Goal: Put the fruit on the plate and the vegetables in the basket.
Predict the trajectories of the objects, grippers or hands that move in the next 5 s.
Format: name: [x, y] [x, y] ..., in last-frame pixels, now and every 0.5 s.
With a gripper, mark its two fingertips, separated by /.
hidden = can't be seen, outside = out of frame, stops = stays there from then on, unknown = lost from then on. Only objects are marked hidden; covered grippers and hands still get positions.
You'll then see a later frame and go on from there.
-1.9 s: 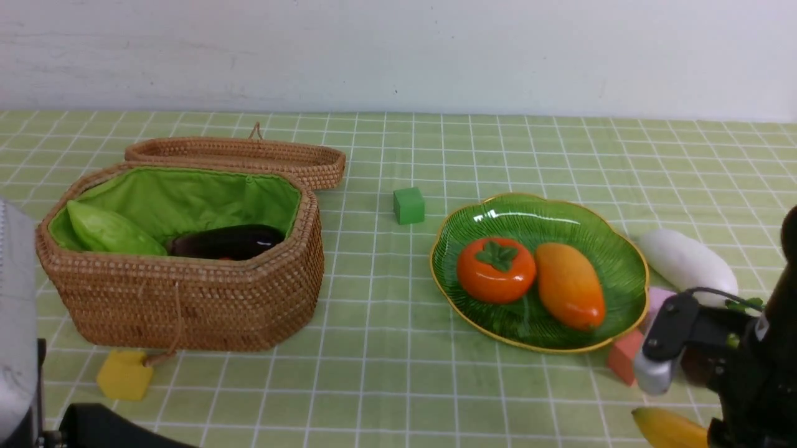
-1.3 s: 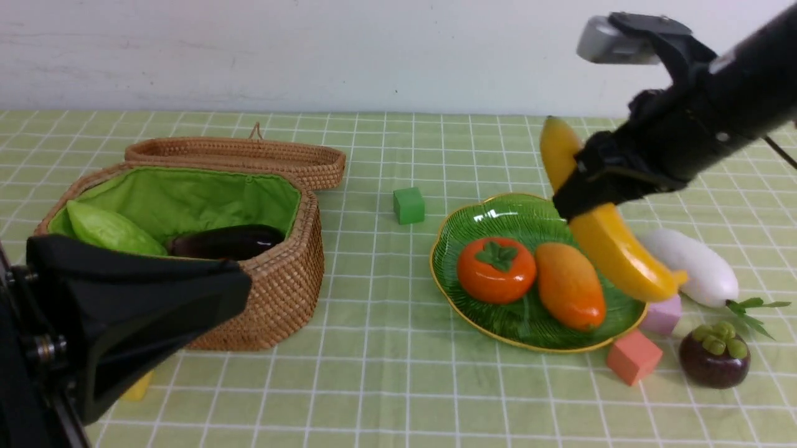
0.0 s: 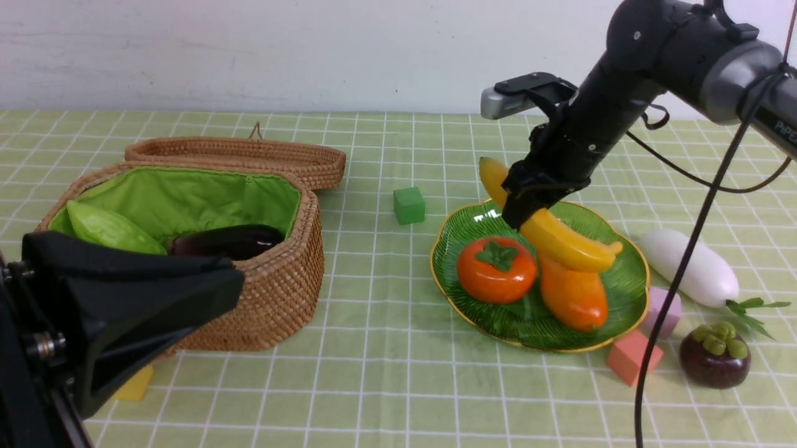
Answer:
yellow banana: [548, 228] [557, 233] [560, 231] [557, 238] [553, 246] [554, 248] [554, 248] [554, 248] [554, 248] [552, 248] [547, 244]
purple mangosteen: [714, 356] [714, 356] [714, 356] [714, 356] [714, 356] [714, 355] [714, 354] [673, 271] [631, 245] [615, 260] [617, 286]
orange mango: [572, 286] [572, 286] [570, 285] [571, 286] [571, 288] [569, 289] [567, 290] [567, 290] [567, 290] [564, 291] [556, 291]
robot's left gripper: [228, 285]/[228, 285] [228, 285]/[228, 285] [228, 285]/[228, 285] [227, 289]/[228, 290] [218, 323]/[219, 325] [222, 328]/[223, 330] stops
robot's right gripper: [510, 220]/[530, 211] [517, 227]/[539, 215] [519, 219]/[550, 202] [596, 116]/[618, 110] [782, 346]/[796, 345] [696, 348]/[771, 366] [684, 351]/[742, 363] [680, 288]/[740, 298] [595, 240]/[644, 246] [587, 255]/[644, 261] [591, 279]/[647, 283]

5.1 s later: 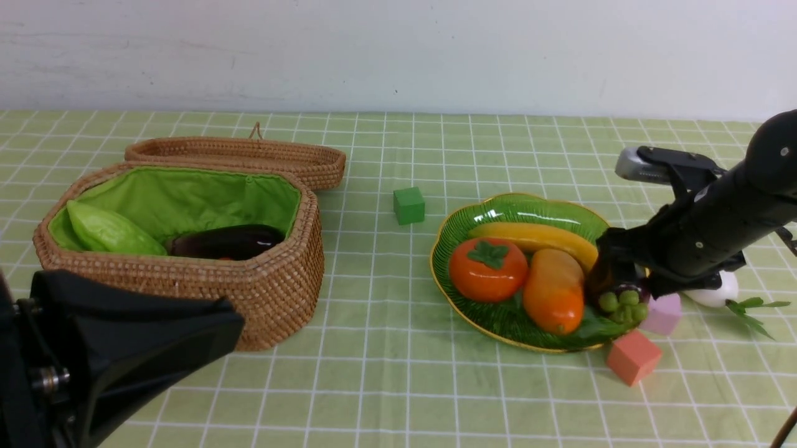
white radish with green leaves: [695, 270] [695, 270] [695, 270] [695, 270] [699, 273] [702, 276] [501, 189] [294, 130] [205, 184] [188, 239] [174, 264]
robot's left gripper: [226, 326]/[227, 328] [227, 324]/[228, 326] [231, 341]/[231, 342] [326, 388]/[327, 388] [345, 310]/[345, 310] [313, 317]/[313, 317] [113, 213]/[113, 213] outside outside outside outside
robot's right gripper: [591, 283]/[646, 288] [594, 263]/[648, 269] [738, 219]/[789, 211] [678, 221]/[733, 215] [663, 268]/[712, 261] [663, 279]/[705, 273] [637, 163]/[685, 160] [245, 152]/[293, 112] [153, 167]/[198, 121] [145, 197]/[197, 140] [293, 188]/[311, 167]

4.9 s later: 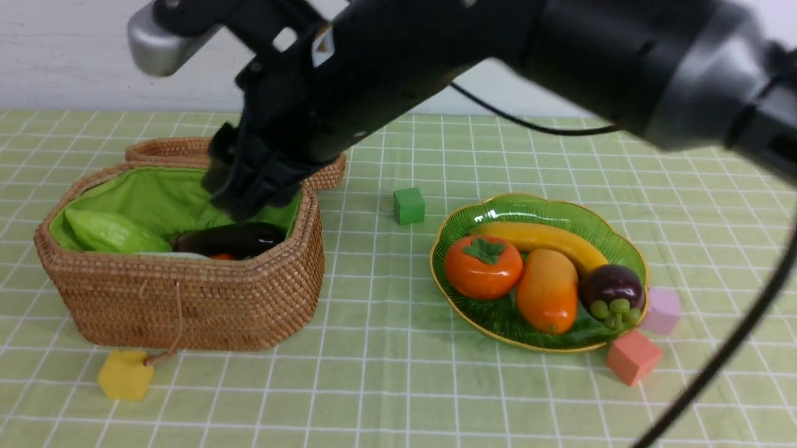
robot's left gripper: outside outside [107, 446]/[107, 446] outside outside outside outside [70, 429]/[70, 429] outside outside outside
robot's right gripper: [216, 188]/[247, 151] [499, 242]/[500, 241] outside outside/[796, 447] outside outside stops

